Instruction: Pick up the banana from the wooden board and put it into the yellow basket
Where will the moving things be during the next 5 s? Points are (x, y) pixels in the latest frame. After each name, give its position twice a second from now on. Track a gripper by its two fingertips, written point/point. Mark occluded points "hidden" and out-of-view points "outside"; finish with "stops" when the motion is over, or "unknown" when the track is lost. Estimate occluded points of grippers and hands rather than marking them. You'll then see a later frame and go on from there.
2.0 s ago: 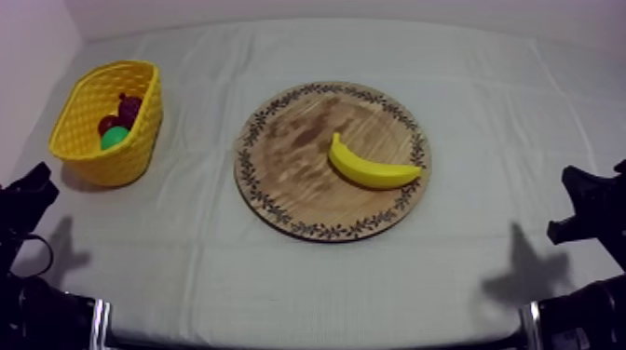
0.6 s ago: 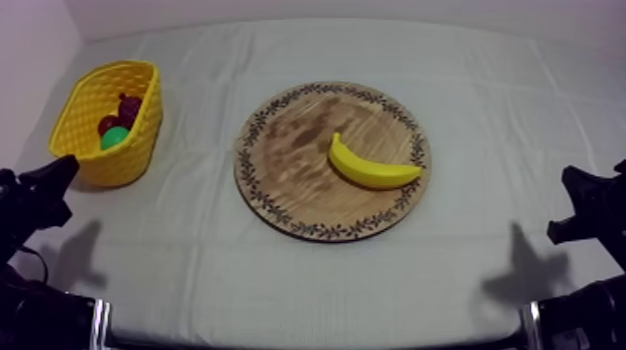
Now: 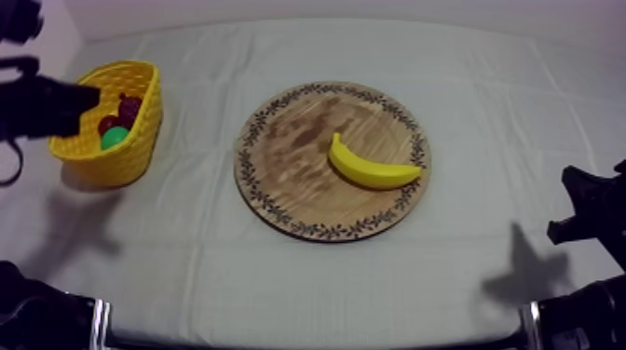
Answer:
robot's left gripper: (100, 103)/(100, 103) (195, 51)/(195, 51) (323, 55)/(323, 55) (379, 81)/(379, 81) (389, 78)/(389, 78) (388, 72)/(386, 105) (379, 69)/(379, 143) (364, 110)/(362, 183) (362, 131)/(361, 195) (362, 140)/(360, 195) (362, 156)/(362, 179)

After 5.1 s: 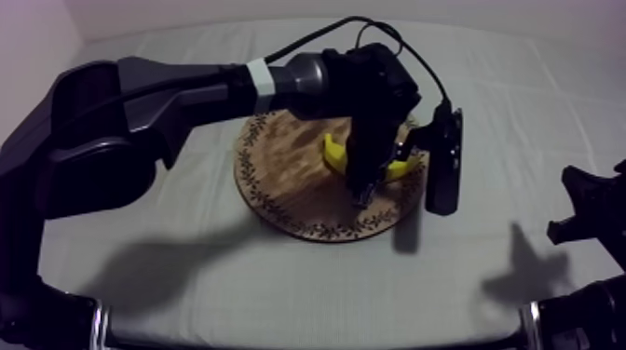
yellow banana: (368, 164) (382, 141) (382, 108) (349, 76) (255, 48) (163, 50) (93, 76) (91, 97) (103, 114) (102, 123) (102, 125)
robot's left gripper: (363, 158)/(362, 180) (374, 142)/(374, 165) (390, 102)/(396, 127) (349, 75)/(362, 96) (260, 36)/(281, 45) (163, 39)/(184, 40) (88, 60)/(107, 56) (81, 78)/(99, 73) (105, 106)/(123, 104) (88, 114)/(134, 108) (84, 101)/(129, 95)

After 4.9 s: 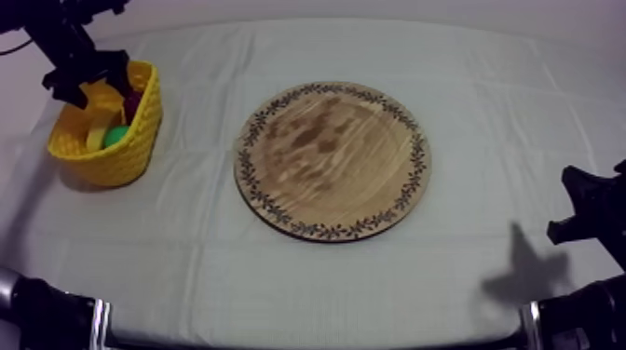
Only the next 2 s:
robot's left gripper: (84, 105)/(132, 98) (78, 91)/(108, 85) (58, 136)/(71, 132) (60, 191)/(61, 191) (36, 175)/(36, 175)

